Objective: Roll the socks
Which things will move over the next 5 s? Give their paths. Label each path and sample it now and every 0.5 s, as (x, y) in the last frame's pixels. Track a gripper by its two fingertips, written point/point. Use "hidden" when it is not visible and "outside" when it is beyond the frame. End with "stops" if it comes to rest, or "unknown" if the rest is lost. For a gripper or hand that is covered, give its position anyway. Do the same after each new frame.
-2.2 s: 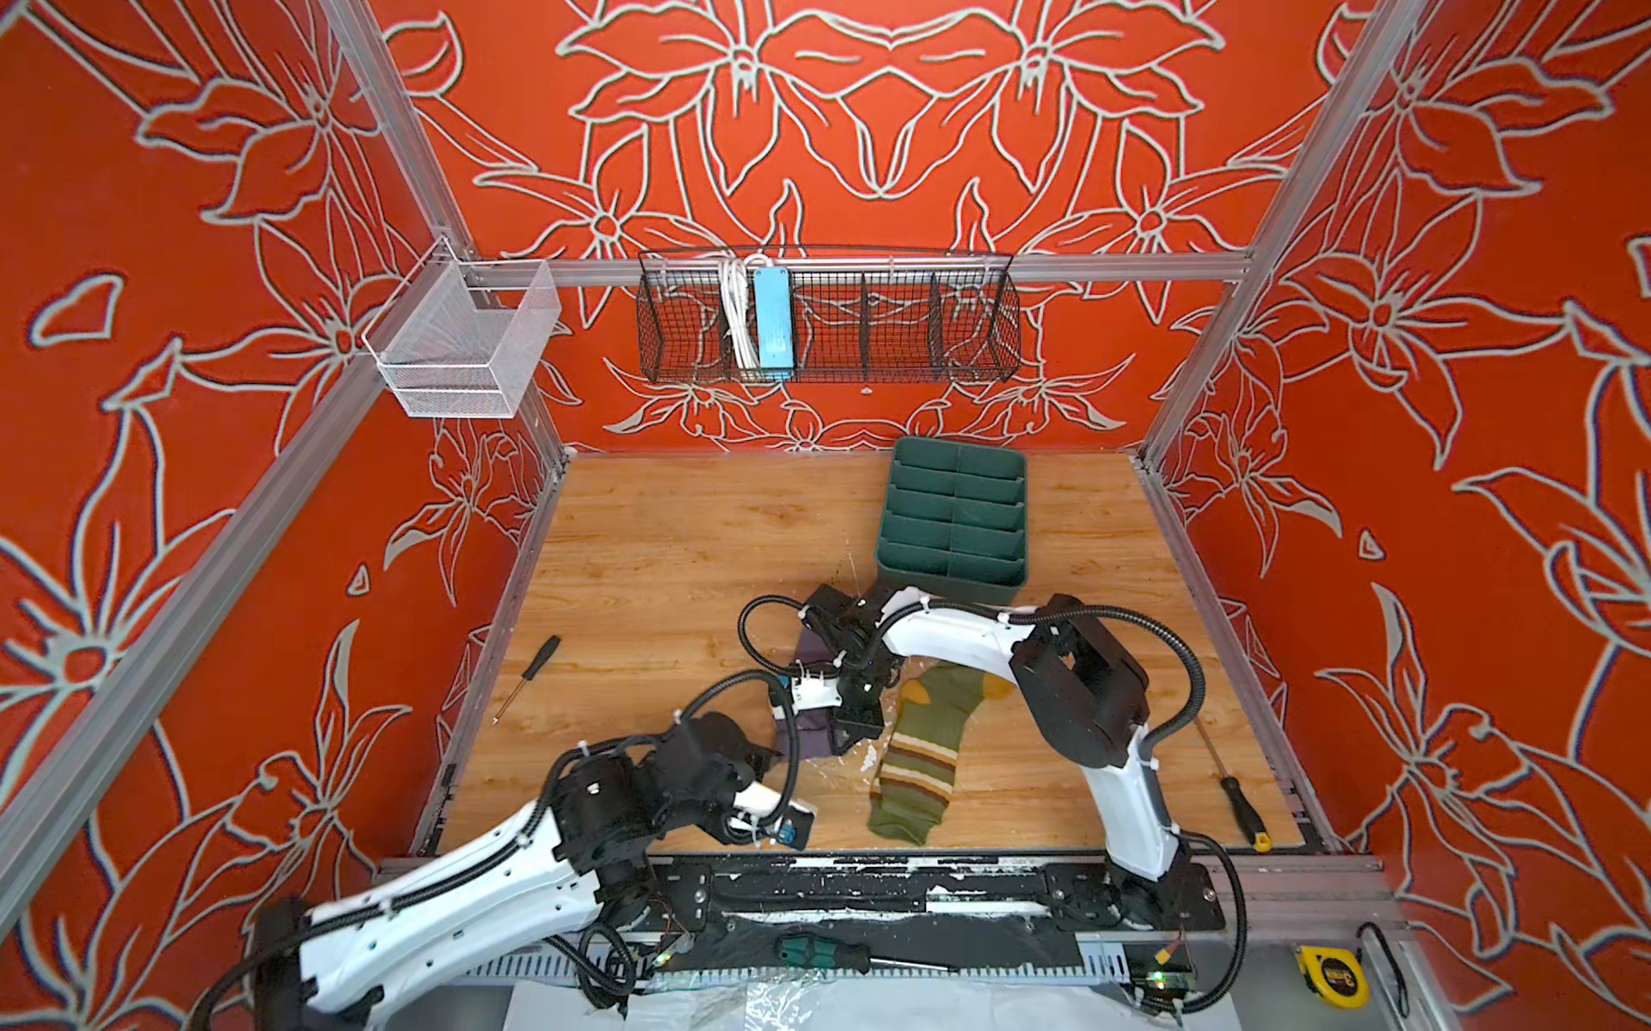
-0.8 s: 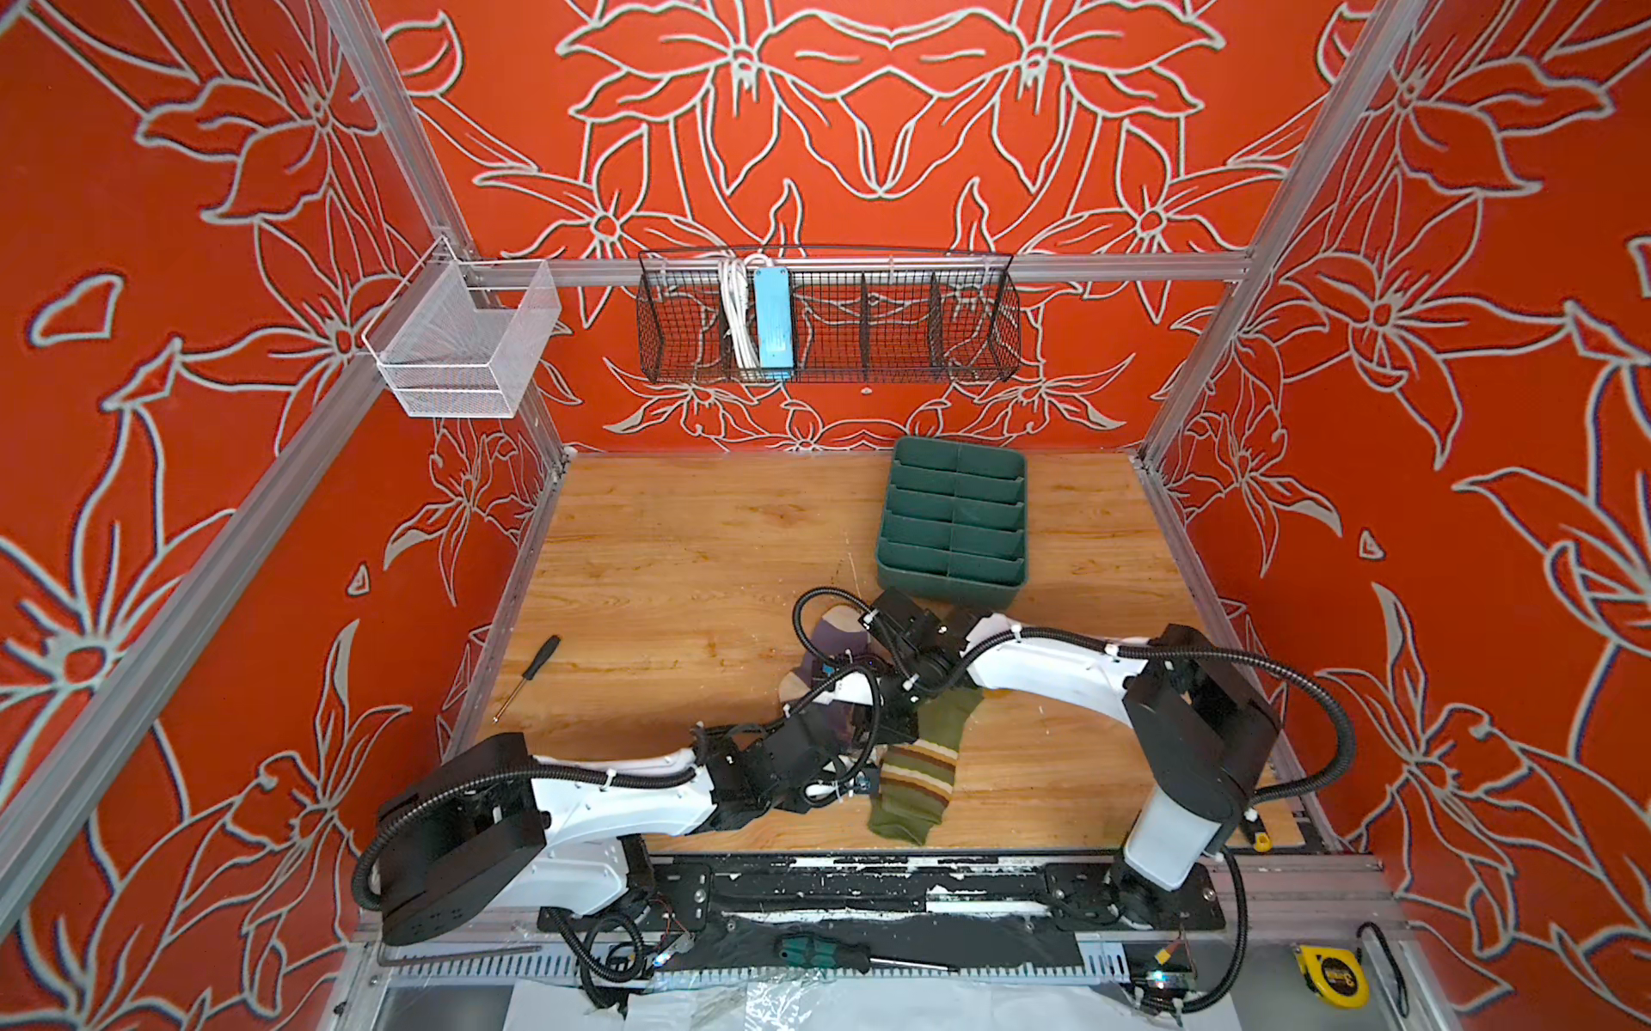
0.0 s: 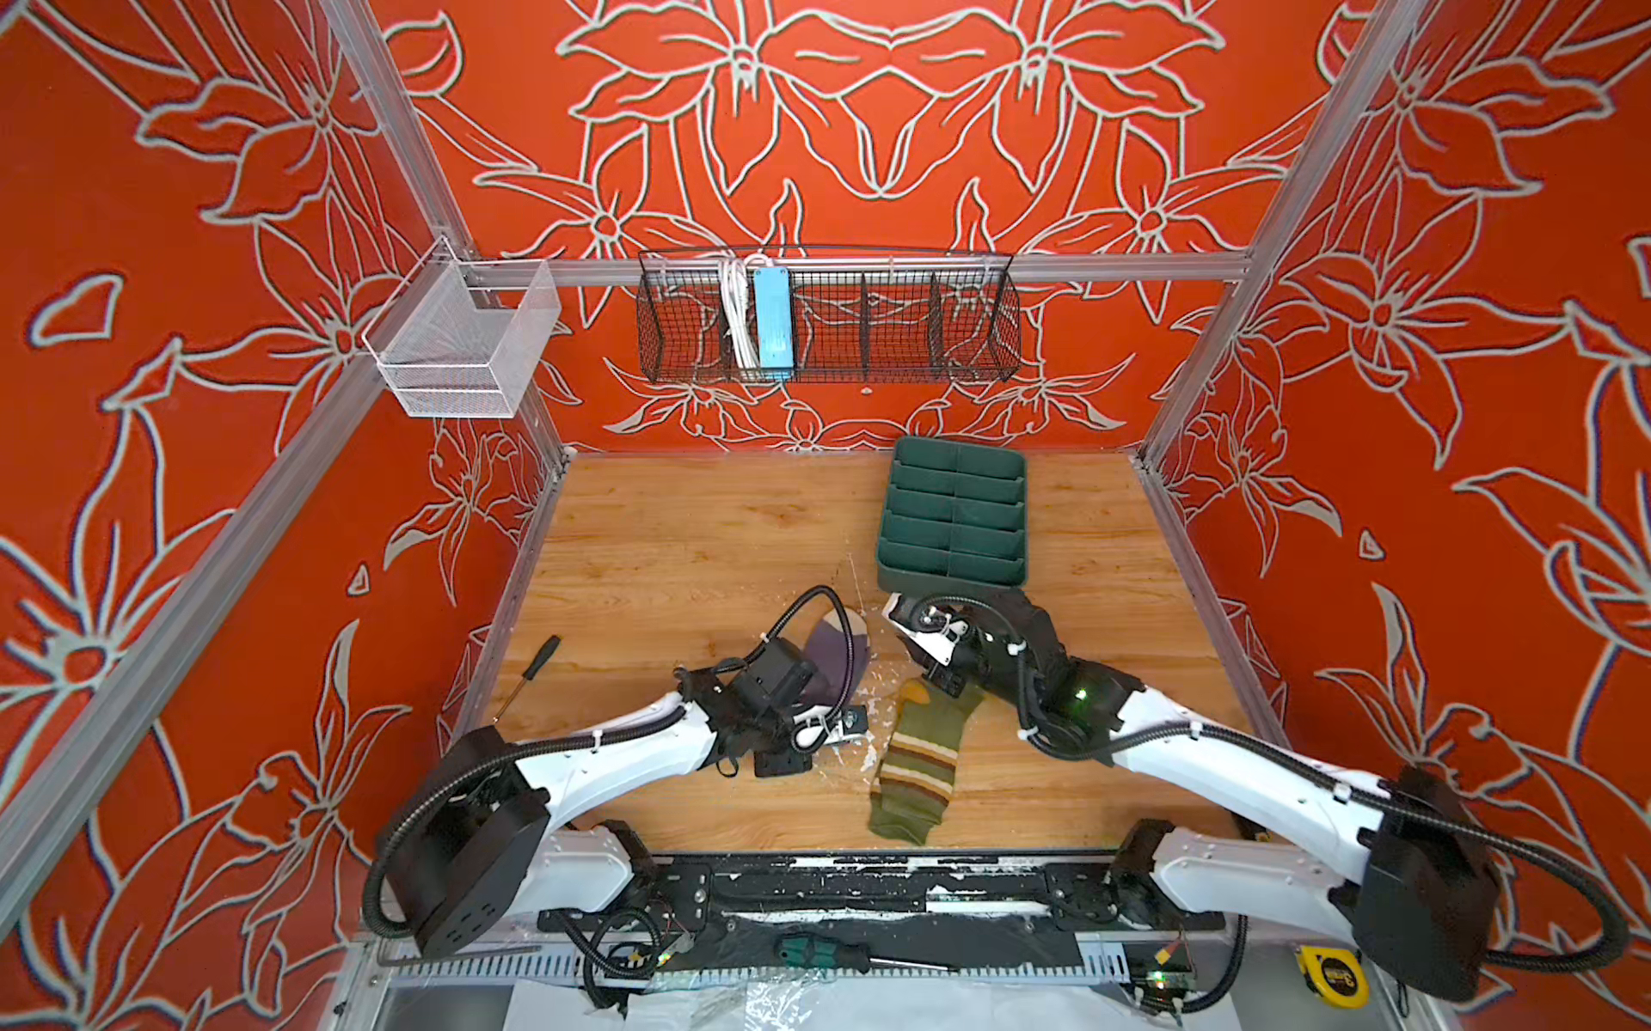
left gripper: (797, 766)/(776, 763) (795, 755)/(774, 755) (796, 752)/(776, 752) (797, 750)/(776, 750) (792, 742)/(771, 742) (740, 675)/(720, 613) (782, 722)/(764, 688) (815, 719)/(795, 706) (823, 706)/(802, 696) stops
right gripper: (916, 668)/(939, 686) (859, 737)/(877, 727) (833, 735)/(851, 723) (827, 733)/(845, 720) (825, 735)/(843, 722) (841, 742)/(857, 732) (828, 704)/(846, 696) (831, 696)/(849, 688) (843, 696)/(862, 688) (854, 694)/(874, 688) (866, 691)/(889, 689)

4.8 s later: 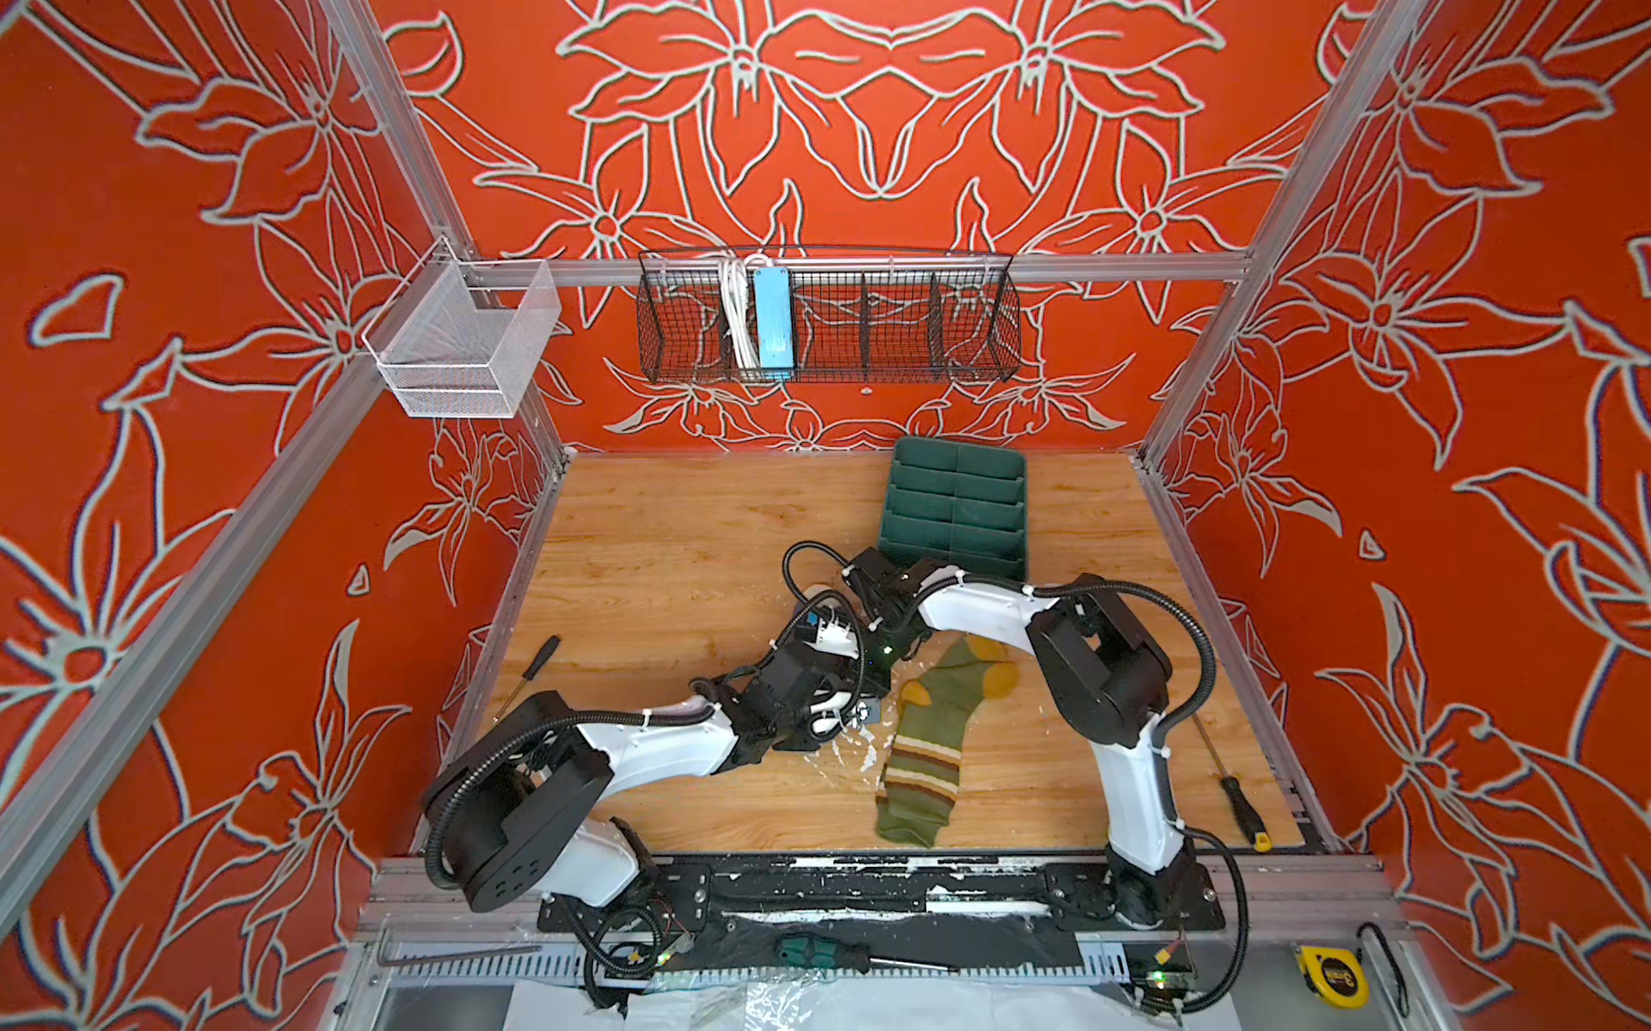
purple sock: (818, 660) (820, 656) (827, 672) (828, 690) (830, 716) stops
left gripper: (828, 701)/(808, 693) (826, 703)/(806, 695) (821, 727)/(801, 724) (831, 722)/(810, 721) (841, 744)/(821, 746) (843, 750)/(823, 753) (842, 748)/(821, 749) (835, 747)/(814, 747) stops
right gripper: (862, 693)/(882, 688) (875, 688)/(902, 692) (953, 632)/(977, 655) (919, 640)/(940, 643) (902, 669)/(922, 662) (888, 729)/(907, 719) (864, 734)/(882, 722) (848, 729)/(866, 717) stops

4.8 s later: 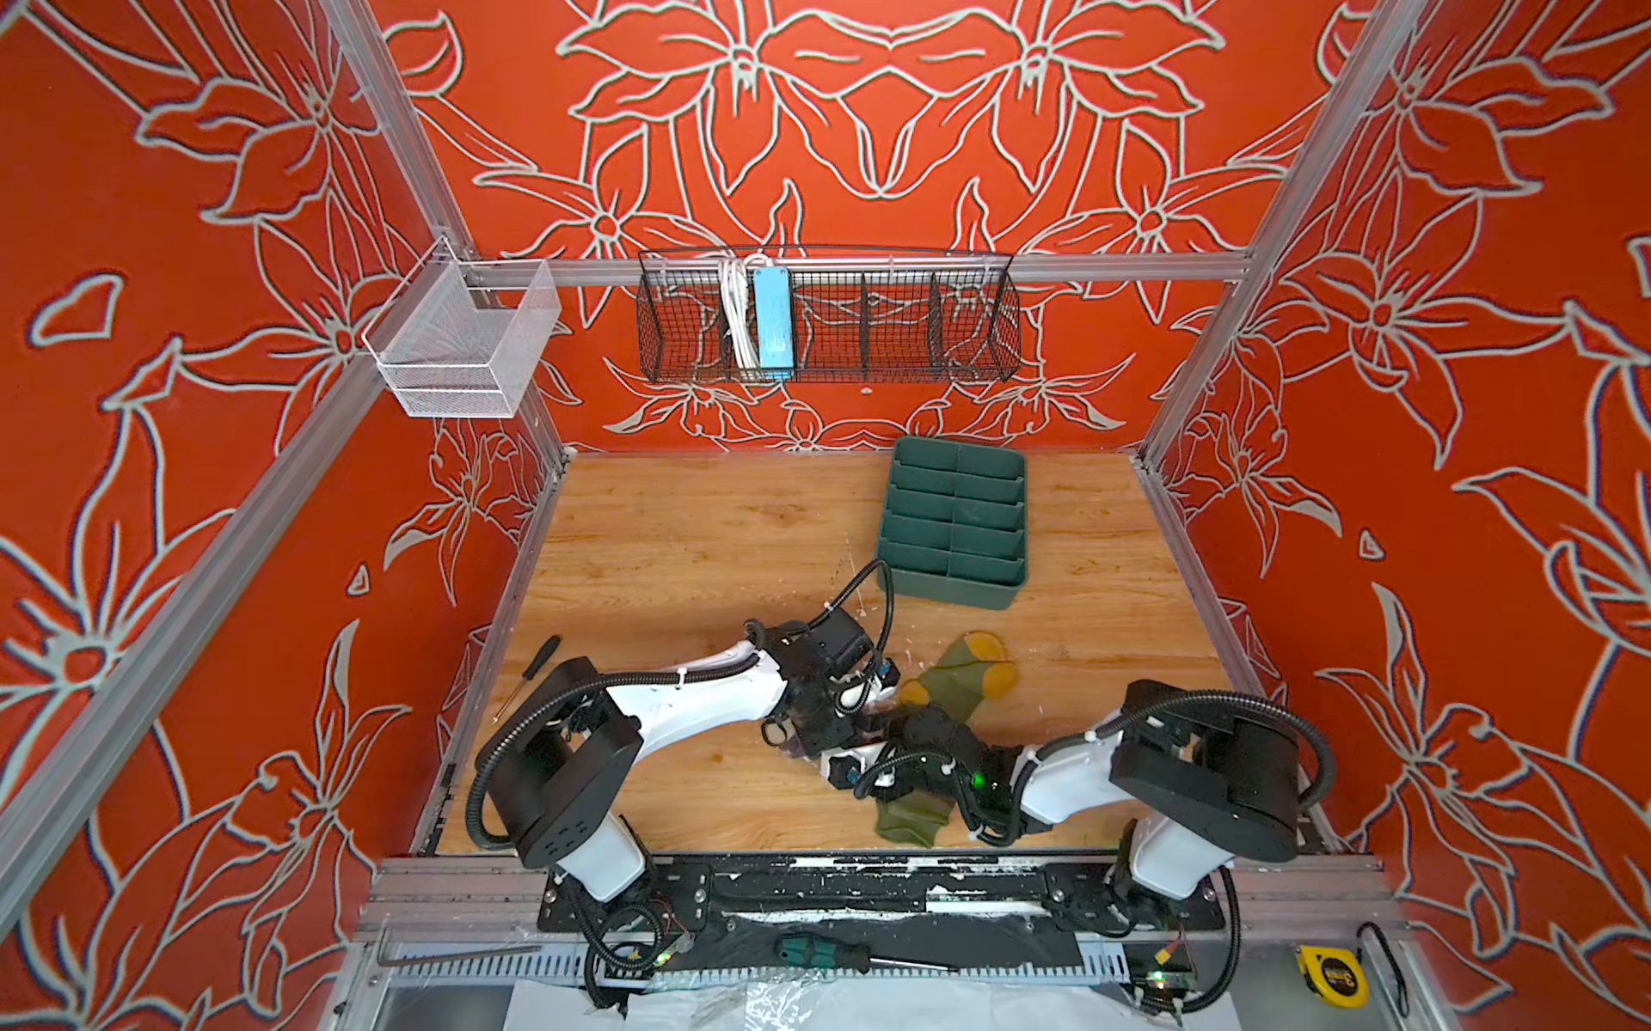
purple sock: (823, 722) (820, 722) (831, 711) (857, 701) (867, 714) (867, 714) (846, 719) (838, 722) stops
left gripper: (831, 745)/(810, 745) (820, 750)/(800, 750) (831, 745)/(811, 745) (846, 747)/(825, 747) (825, 786)/(802, 781) (825, 786)/(802, 781) (825, 740)/(802, 737) stops
right gripper: (846, 735)/(864, 722) (838, 735)/(857, 722) (861, 725)/(879, 714) (952, 686)/(978, 717) (921, 637)/(949, 673) (893, 668)/(913, 686) (911, 621)/(929, 647) (937, 630)/(972, 674) (906, 753)/(931, 745) (867, 739)/(888, 725) (838, 733)/(861, 718)

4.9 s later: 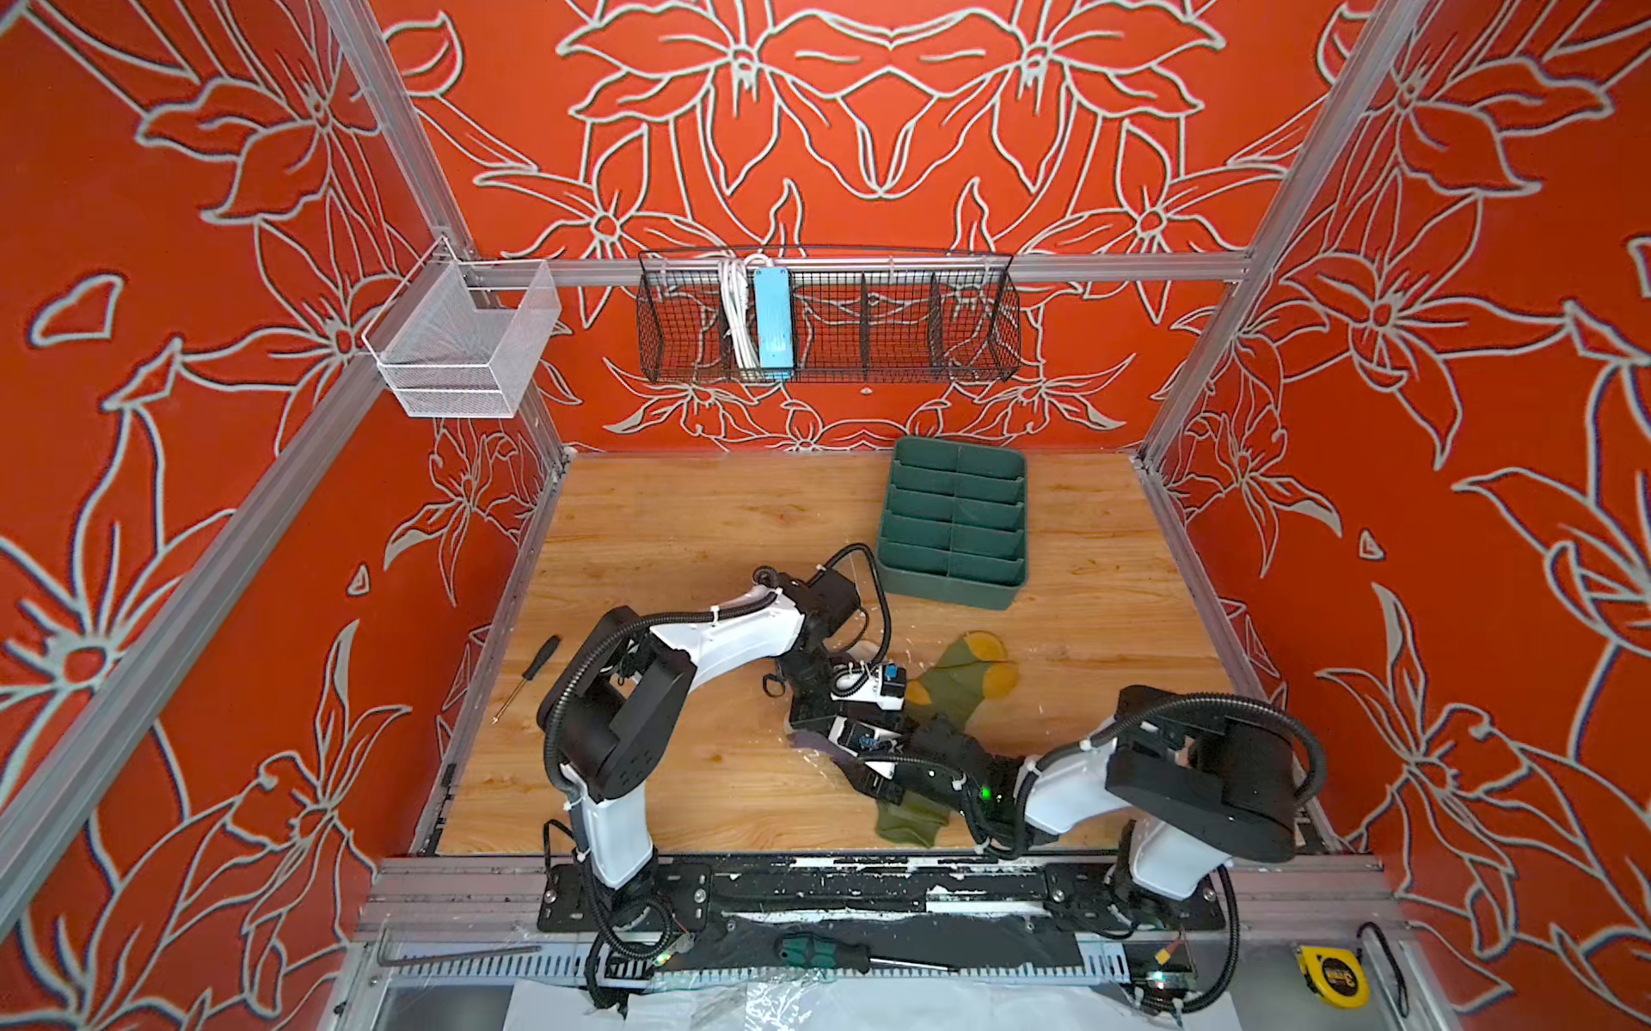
left gripper: (825, 729)/(805, 724) (814, 731)/(794, 726) (801, 738)/(784, 727) (785, 747)/(776, 727) (769, 756)/(768, 727) (770, 752)/(765, 705) (774, 745)/(763, 677) (778, 739)/(761, 650) (795, 739)/(777, 669) (814, 742)/(797, 699) (833, 745)/(818, 729)
right gripper: (838, 735)/(862, 719) (835, 729)/(858, 715) (834, 733)/(855, 718) (835, 743)/(852, 726) (836, 753)/(849, 733) (839, 750)/(854, 733) (844, 743)/(861, 730) (848, 736)/(868, 727) (856, 729)/(876, 721) (865, 723)/(884, 714) (875, 717)/(893, 706)

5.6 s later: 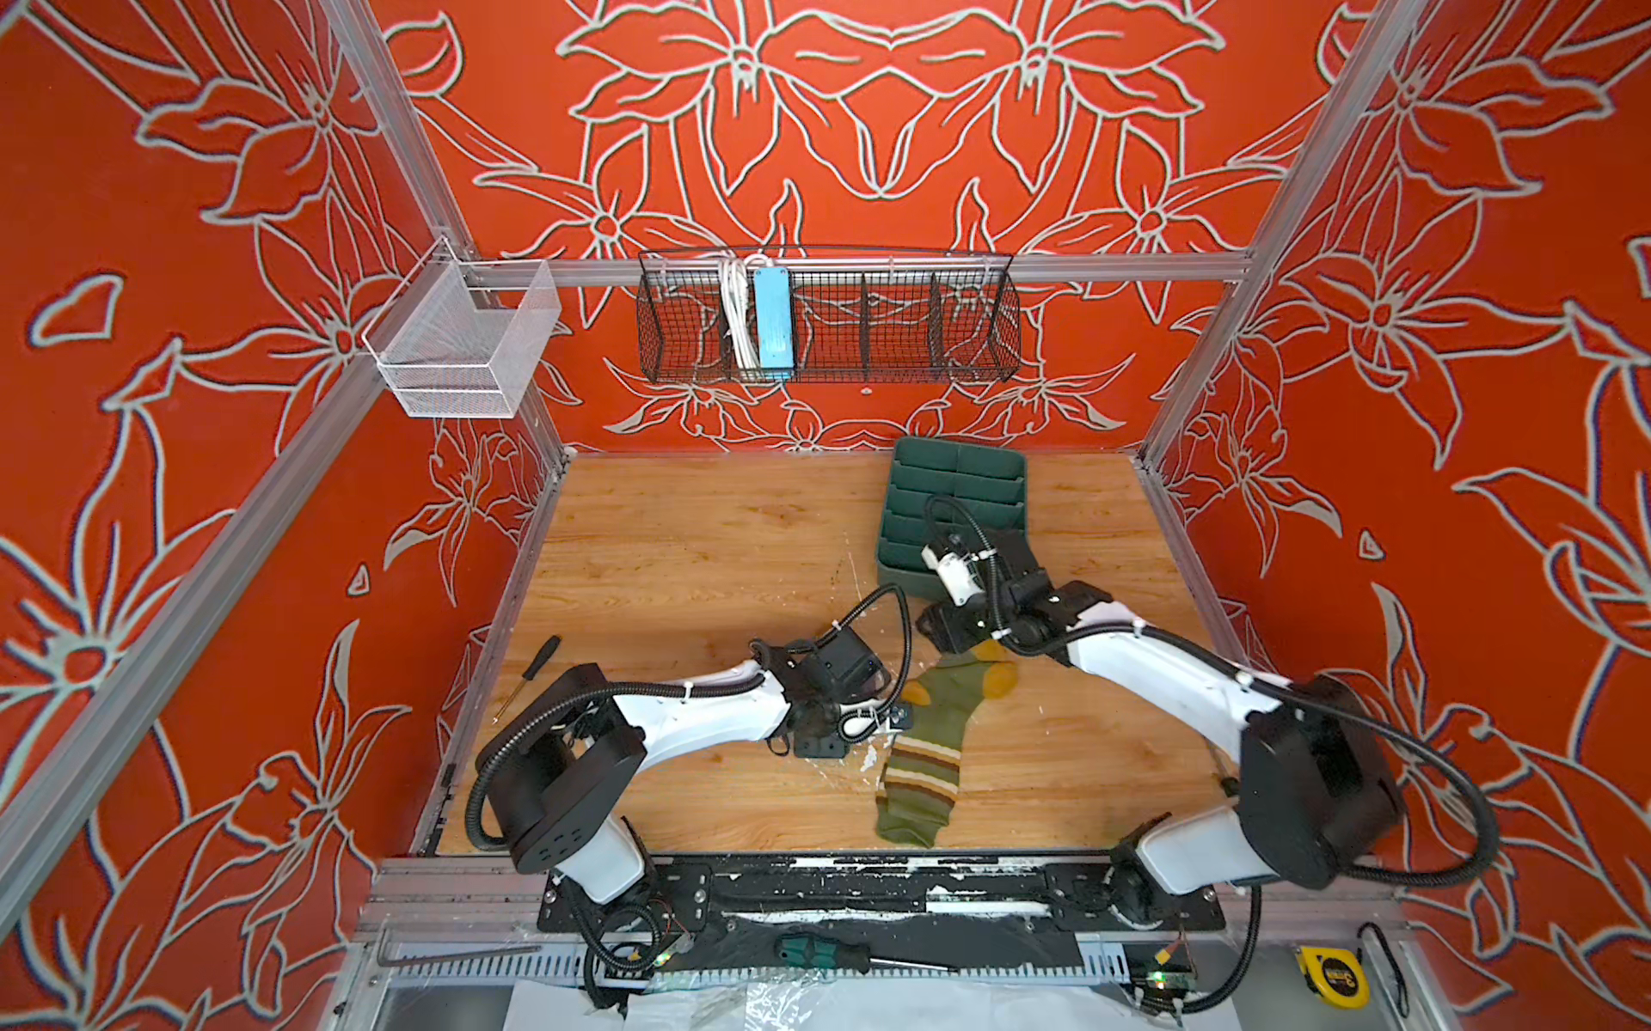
purple sock: (841, 711) (846, 711) (846, 711) (846, 706) (841, 699) (833, 691) (833, 683) (836, 680) (838, 675) (843, 673) hidden
left gripper: (831, 750)/(810, 747) (828, 724)/(808, 719) (831, 722)/(810, 717) (831, 719)/(810, 714) (820, 711)/(800, 706) (800, 650)/(769, 613) (805, 665)/(764, 616) (810, 724)/(792, 709) (838, 699)/(820, 686) (857, 687)/(839, 674) (865, 687)/(847, 677)
right gripper: (921, 624)/(944, 647) (954, 639)/(996, 693) (885, 729)/(903, 719) (846, 714)/(867, 701) (841, 704)/(862, 693) (846, 709)/(864, 696) (857, 699)/(877, 691) (862, 693)/(882, 686) (867, 688)/(887, 680) (881, 683)/(899, 675) (914, 656)/(934, 659)

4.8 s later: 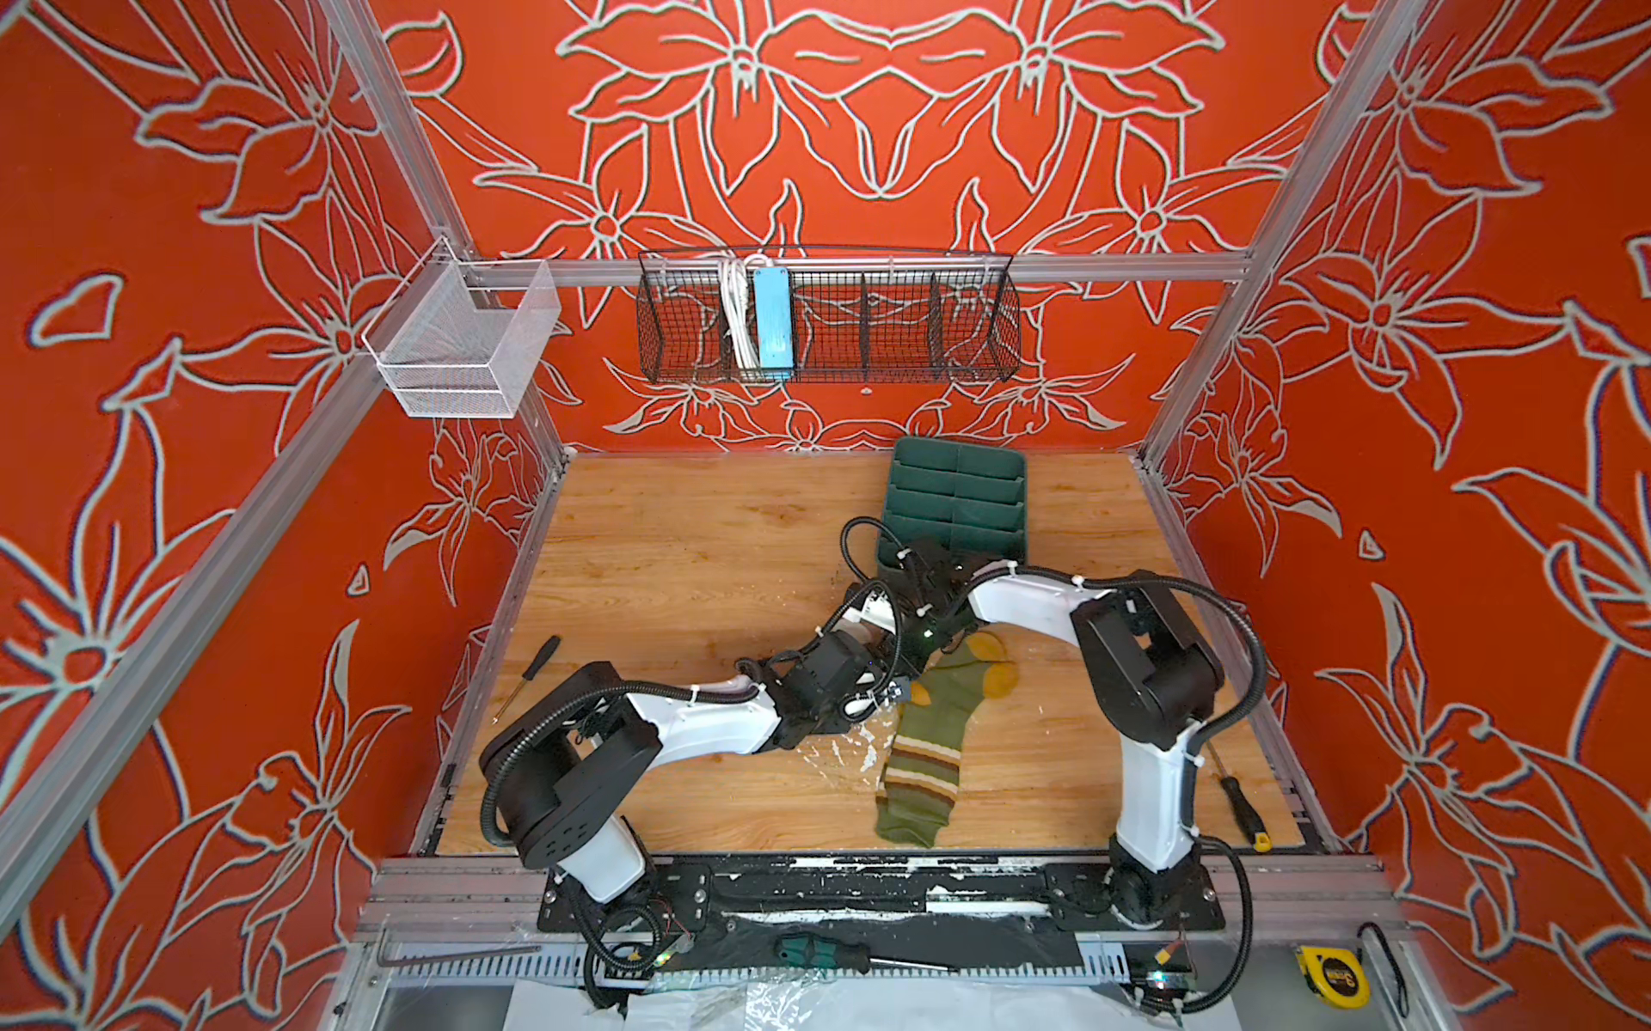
purple sock: hidden (862, 668) (860, 664) (861, 669) (861, 675) (857, 681) (848, 696) (843, 696) (841, 692) hidden hidden
left gripper: (867, 686)/(849, 673) (863, 689)/(843, 684) (862, 677)/(841, 674) (863, 674)/(844, 670) (860, 676)/(842, 671) (848, 669)/(829, 664) (819, 651)/(798, 643) (804, 672)/(771, 624) (816, 713)/(788, 664) (846, 718)/(829, 701) (857, 701)/(838, 688)
right gripper: (890, 678)/(908, 670) (949, 623)/(973, 643) (954, 635)/(992, 672) (901, 682)/(934, 691) (867, 693)/(889, 681) (858, 691)/(878, 680) (863, 717)/(882, 706) (860, 710)/(879, 700) (859, 699)/(880, 688) (866, 691)/(886, 682) (869, 686)/(890, 678)

